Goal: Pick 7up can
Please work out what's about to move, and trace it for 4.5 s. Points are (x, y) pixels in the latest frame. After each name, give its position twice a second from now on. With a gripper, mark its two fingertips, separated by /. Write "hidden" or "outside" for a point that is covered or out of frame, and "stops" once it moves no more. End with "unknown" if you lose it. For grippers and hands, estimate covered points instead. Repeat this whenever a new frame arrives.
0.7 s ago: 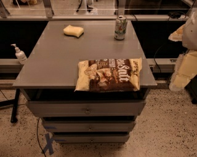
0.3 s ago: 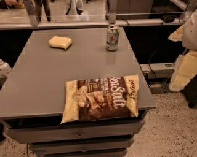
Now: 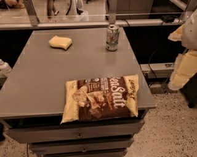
robot gripper: (173, 88)/(169, 38) (162, 74)/(164, 33) (151, 63)/(161, 30) (141, 55)/(156, 28) (129, 50)/(147, 31) (117, 47)/(134, 29) (108, 44)/(123, 28) (103, 41)/(114, 29) (104, 40)/(108, 32) (104, 41)/(108, 32)

